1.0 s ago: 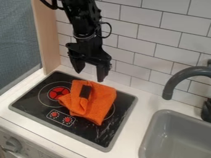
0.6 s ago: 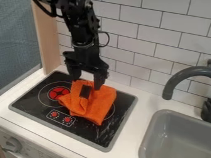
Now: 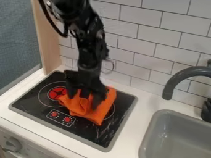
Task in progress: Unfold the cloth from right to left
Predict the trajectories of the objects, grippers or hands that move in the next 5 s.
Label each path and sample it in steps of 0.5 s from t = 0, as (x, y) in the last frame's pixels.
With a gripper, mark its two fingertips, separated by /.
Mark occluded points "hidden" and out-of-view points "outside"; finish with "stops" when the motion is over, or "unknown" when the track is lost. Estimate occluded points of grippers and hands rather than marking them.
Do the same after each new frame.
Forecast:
orange cloth: (90, 101) (90, 101) (90, 102) (90, 102) (90, 102) (91, 101) (88, 99) (83, 96) (81, 96) stops
black robot gripper: (71, 98)/(94, 110) (73, 104)/(94, 116) (75, 109)/(93, 118) (77, 113)/(90, 120) (81, 113)/(87, 116) (79, 106)/(84, 109) (67, 90)/(72, 91) (47, 82)/(52, 83) (39, 84)/(44, 85) (35, 87)/(42, 88) (25, 81)/(42, 83)

